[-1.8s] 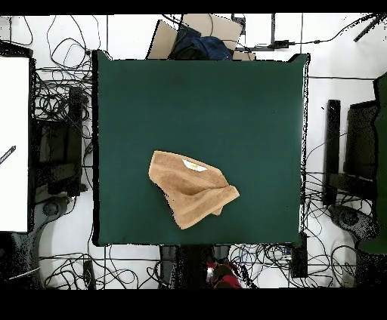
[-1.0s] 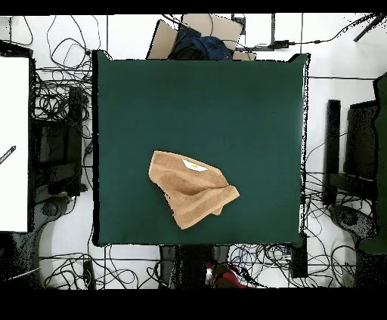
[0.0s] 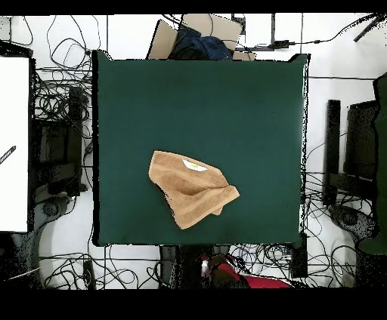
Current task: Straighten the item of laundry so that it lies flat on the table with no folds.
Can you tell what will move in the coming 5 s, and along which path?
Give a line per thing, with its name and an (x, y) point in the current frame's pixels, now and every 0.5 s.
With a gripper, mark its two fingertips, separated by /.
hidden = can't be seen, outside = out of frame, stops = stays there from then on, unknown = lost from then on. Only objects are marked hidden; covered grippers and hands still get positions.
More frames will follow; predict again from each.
gripper: (203, 255)/(215, 254) (202, 248)/(214, 247) (194, 238)/(206, 236) (185, 226)/(197, 223) (184, 211)/(195, 208) (188, 202)/(200, 201) (194, 200)/(205, 199) (198, 196)/(209, 195) (198, 183)/(209, 182) (192, 172)/(203, 170) (195, 172)/(206, 171)

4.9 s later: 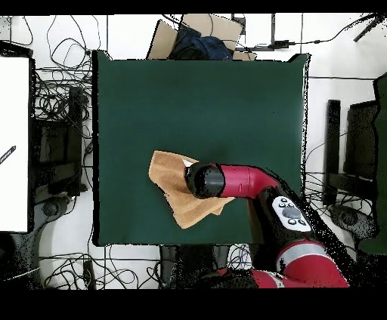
gripper: (194, 172)/(206, 170) (196, 177)/(207, 176) (194, 178)/(205, 177) (193, 180)/(204, 179) (194, 180)/(204, 179) (194, 179)/(204, 178) (194, 179)/(204, 178) (194, 180)/(205, 178) (194, 179)/(205, 178) (203, 178)/(203, 178) (203, 178)/(203, 178)

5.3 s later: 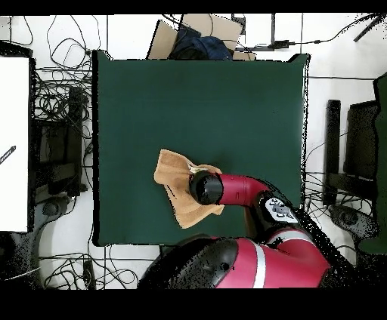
tan towel: (193, 187) (194, 187) (193, 185) (191, 179) (188, 173) (185, 168) (182, 160) (180, 153) (178, 148) (177, 144) (177, 144)
gripper: (203, 178)/(203, 178) (203, 178)/(203, 178) (204, 176)/(204, 176) (200, 170)/(200, 170) (196, 161)/(196, 161) (192, 155)/(192, 155) (188, 147)/(188, 147) (188, 139)/(188, 139) (183, 135)/(186, 135) (177, 135)/(188, 133) (177, 135)/(189, 133)

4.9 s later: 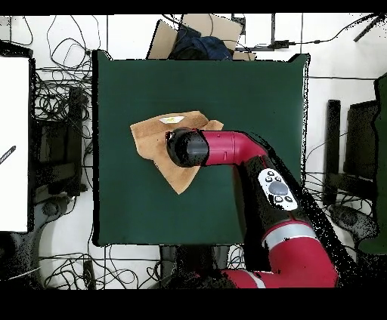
gripper: (177, 135)/(189, 133) (179, 138)/(191, 137) (188, 149)/(199, 148) (193, 156)/(204, 156) (188, 156)/(199, 156) (185, 157)/(196, 156) (186, 164)/(197, 162) (188, 164)/(199, 162) (193, 167)/(204, 165) (191, 165)/(201, 164) (194, 164)/(199, 164)

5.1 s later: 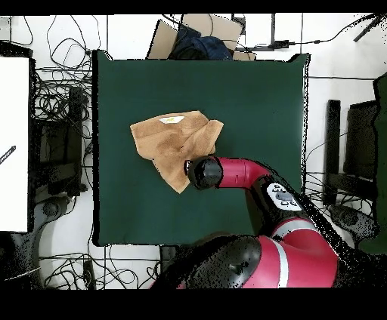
tan towel: (177, 144) (177, 144) (177, 144) (178, 146) (179, 151) (181, 158) (184, 170) (186, 178) stops
gripper: (197, 164)/(197, 164) (197, 164)/(197, 164) (198, 165)/(198, 165) (199, 170)/(199, 170) (196, 182)/(196, 182) (197, 195)/(197, 195) (198, 213)/(198, 213) (193, 226)/(196, 226) (190, 230)/(201, 230) (190, 231)/(201, 231) (194, 223)/(206, 223)

